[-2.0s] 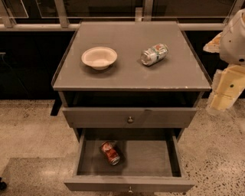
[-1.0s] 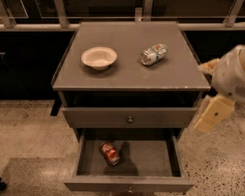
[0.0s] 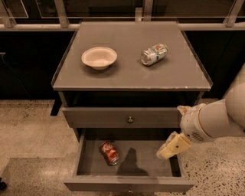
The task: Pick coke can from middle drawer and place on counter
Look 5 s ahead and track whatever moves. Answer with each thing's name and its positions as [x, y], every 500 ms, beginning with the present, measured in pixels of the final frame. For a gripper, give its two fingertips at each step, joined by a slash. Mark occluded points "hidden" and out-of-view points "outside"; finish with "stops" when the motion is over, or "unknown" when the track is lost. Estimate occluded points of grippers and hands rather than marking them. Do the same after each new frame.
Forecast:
robot gripper with yellow fingers: [158, 155]/[178, 108] [153, 167]/[178, 122] [146, 178]/[173, 139] [141, 184]/[167, 147] [139, 186]/[166, 152] [130, 185]/[157, 156] [116, 176]/[143, 151] [115, 174]/[141, 150] [109, 170]/[136, 147] [104, 166]/[130, 144] [98, 164]/[124, 142]

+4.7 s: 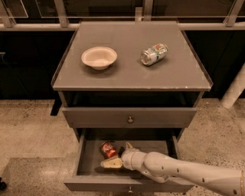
red coke can: [110, 153] [110, 153] [110, 153] [110, 153] [109, 153] [108, 153] [107, 153] [109, 152] [114, 149] [129, 144] [136, 143]
robot gripper with yellow fingers: [101, 164]/[127, 143] [96, 164]/[122, 141] [92, 164]/[118, 140] [90, 164]/[116, 141] [92, 161]/[114, 142] [96, 157]/[111, 144] [97, 154]/[110, 144] [99, 153]/[111, 143] [105, 150]/[116, 140] [120, 146]/[130, 135] [127, 145]/[138, 134]

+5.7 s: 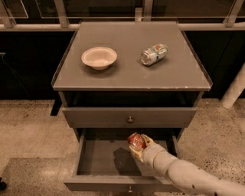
red coke can: [139, 144] [143, 141] [144, 140] [143, 135] [143, 122] [144, 110] [146, 100] [150, 91] [153, 82] [155, 73] [157, 69]
robot gripper with yellow fingers: [130, 147]/[143, 135] [133, 144]/[146, 132] [134, 143]/[147, 131] [133, 139]/[146, 125] [133, 128]/[146, 111] [133, 118]/[147, 98] [135, 109]/[150, 88] [138, 100]/[153, 78] [141, 91]/[157, 69] [144, 82]/[159, 61] [146, 77]/[161, 57]

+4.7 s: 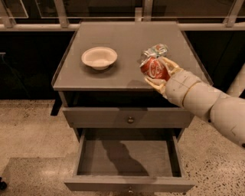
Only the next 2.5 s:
red coke can: [156, 70] [157, 68] [157, 67] [156, 67] [151, 69] [147, 71]
robot gripper with yellow fingers: [145, 78]/[160, 58] [146, 76]/[161, 57] [147, 74]/[162, 56] [147, 76]/[163, 54] [144, 83]/[168, 52] [141, 90]/[172, 49]

